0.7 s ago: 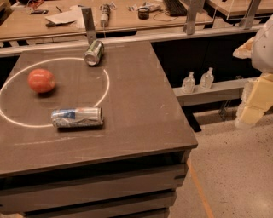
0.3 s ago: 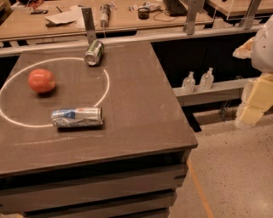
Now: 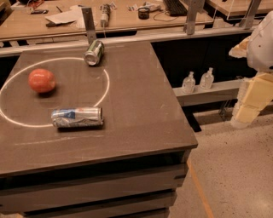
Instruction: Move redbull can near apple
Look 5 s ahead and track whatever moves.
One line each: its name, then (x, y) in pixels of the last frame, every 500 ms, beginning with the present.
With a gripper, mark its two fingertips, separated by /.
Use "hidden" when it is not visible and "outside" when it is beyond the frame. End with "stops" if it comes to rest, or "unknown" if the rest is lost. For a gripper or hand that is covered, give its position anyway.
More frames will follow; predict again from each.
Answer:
silver and blue Red Bull can: (77, 118) (77, 118) (77, 118) (77, 118) (77, 118) (77, 118) (80, 118) (87, 113) (87, 95) (80, 82) (75, 80)
robot gripper: (238, 125)/(231, 53) (195, 121)/(186, 54) (161, 124)/(154, 59) (131, 131)/(129, 66) (102, 139)/(104, 74) (94, 142)/(96, 90) (96, 135)/(97, 103) (103, 124)/(104, 108) (102, 106)/(103, 90) (96, 92)/(97, 76) (91, 89)/(91, 74)

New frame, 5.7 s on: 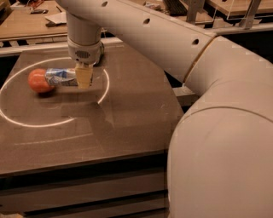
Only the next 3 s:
silver and blue Red Bull can: (69, 77) (75, 78) (77, 79) stops
robot gripper: (84, 86)/(84, 71) (89, 87)/(89, 72) (90, 88)/(90, 72) (89, 90)/(90, 72) (88, 98)/(90, 62) (90, 100)/(92, 59) (96, 100)/(99, 58)

